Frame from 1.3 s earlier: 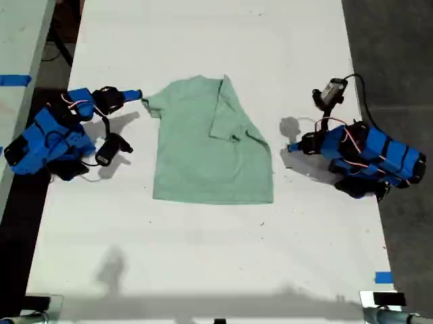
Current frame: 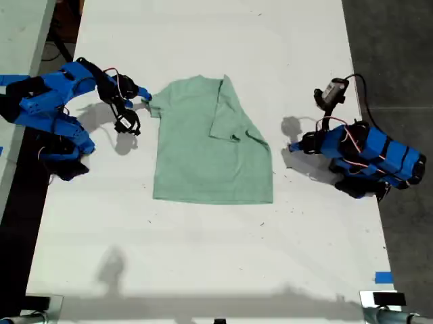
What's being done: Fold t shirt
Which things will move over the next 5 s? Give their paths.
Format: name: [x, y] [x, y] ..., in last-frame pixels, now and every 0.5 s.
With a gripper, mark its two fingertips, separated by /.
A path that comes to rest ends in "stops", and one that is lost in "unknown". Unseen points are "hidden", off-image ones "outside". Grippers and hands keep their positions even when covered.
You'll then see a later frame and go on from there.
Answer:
green t-shirt: [207, 144] [207, 144] [207, 144] [207, 144] [207, 144] [211, 148] [213, 151] stops
robot's left gripper: [134, 102]/[146, 98] [138, 102]/[148, 99] [142, 96]/[142, 96] [144, 95]/[155, 92] [150, 107]/[150, 107] [181, 93]/[181, 93] [204, 120]/[219, 124] [171, 57]/[171, 57] [147, 107]/[147, 107] [146, 106]/[146, 106] [144, 105]/[144, 105]

